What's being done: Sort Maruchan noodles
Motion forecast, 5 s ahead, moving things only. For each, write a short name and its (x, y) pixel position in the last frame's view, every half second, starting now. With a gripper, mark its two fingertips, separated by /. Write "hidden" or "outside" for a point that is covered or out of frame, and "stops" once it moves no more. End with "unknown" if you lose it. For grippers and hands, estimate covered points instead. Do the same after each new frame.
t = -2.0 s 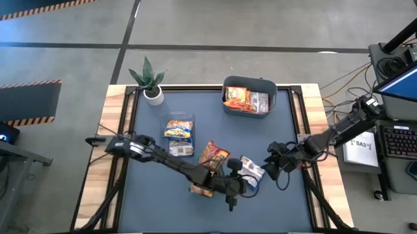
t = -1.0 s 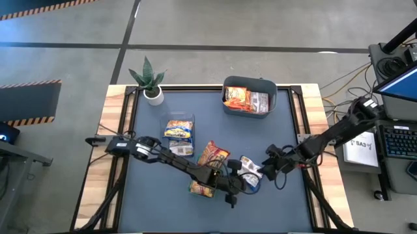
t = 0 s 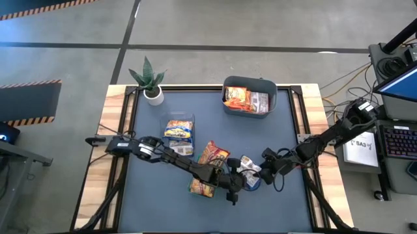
blue and white noodle packet: (249, 173) (249, 173) (249, 173) (248, 172) (245, 169) (243, 166) (239, 166) (231, 169) (227, 172) stops
robot's left gripper: (244, 181)/(244, 181) (244, 181)/(244, 181) (244, 180)/(244, 180) (244, 178)/(244, 178) (245, 179)/(245, 179) (235, 166)/(235, 166) (226, 169)/(226, 169) (216, 166)/(217, 169) (215, 158)/(217, 173) (214, 160)/(216, 175) (214, 165)/(215, 180)
robot's right gripper: (253, 176)/(256, 169) (253, 176)/(256, 171) (253, 175)/(255, 172) (253, 175)/(255, 171) (253, 174)/(254, 170) (250, 170)/(251, 166) (248, 173)/(247, 168) (240, 172)/(240, 165) (234, 176)/(233, 170) stops

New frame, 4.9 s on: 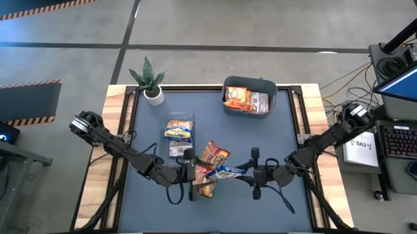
blue and white noodle packet: (225, 172) (225, 172) (225, 172) (210, 163) (194, 155) (179, 150) (179, 150) stops
robot's left gripper: (214, 165)/(215, 180) (217, 164)/(219, 178) (218, 169)/(219, 174) (218, 170)/(219, 175) (209, 168)/(210, 174) (176, 151)/(177, 156) (173, 153)/(173, 158) (175, 154)/(175, 159) (175, 152)/(176, 158) (177, 151)/(179, 160) (188, 162)/(189, 167)
robot's right gripper: (233, 175)/(233, 169) (234, 176)/(233, 169) (234, 177)/(233, 168) (234, 177)/(234, 166) (240, 172)/(240, 161) stops

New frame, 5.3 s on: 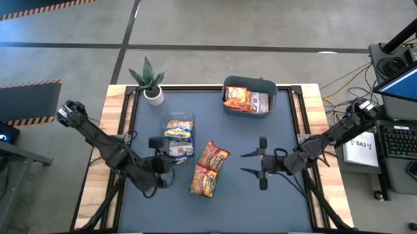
blue and white noodle packet: (177, 153) (177, 155) (178, 155) (177, 155) (177, 155) (177, 155) (177, 155) (176, 153) (177, 150) (180, 147) (182, 146)
robot's left gripper: (179, 158)/(179, 160) (174, 143)/(174, 143) (170, 136)/(170, 136) (167, 136)/(167, 137) stops
robot's right gripper: (240, 169)/(240, 158) (217, 157)/(217, 147) (190, 161)/(189, 151) (184, 163)/(183, 153) (182, 164)/(181, 154) (179, 163)/(179, 150) (180, 163)/(179, 152) (180, 159)/(179, 155) (182, 148)/(183, 145) (183, 146)/(186, 138) (200, 145)/(202, 134)

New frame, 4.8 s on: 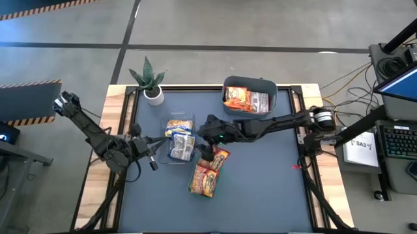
robot's left gripper: (167, 138)/(167, 138) (168, 139)/(168, 139) (176, 147)/(176, 147) (184, 150)/(184, 150) (170, 139)/(170, 139) (161, 136)/(161, 136) (161, 137)/(161, 137) (163, 141)/(163, 141) (163, 141)/(163, 141) (163, 135)/(163, 135) (163, 135)/(163, 135)
robot's right gripper: (192, 143)/(195, 132) (215, 145)/(216, 134) (231, 142)/(232, 131) (236, 141)/(236, 130) (242, 139)/(243, 128) (251, 136)/(251, 126) (258, 135)/(258, 125) (262, 134)/(263, 124) (265, 136)/(265, 125) (263, 140)/(263, 130) (262, 140)/(262, 131)

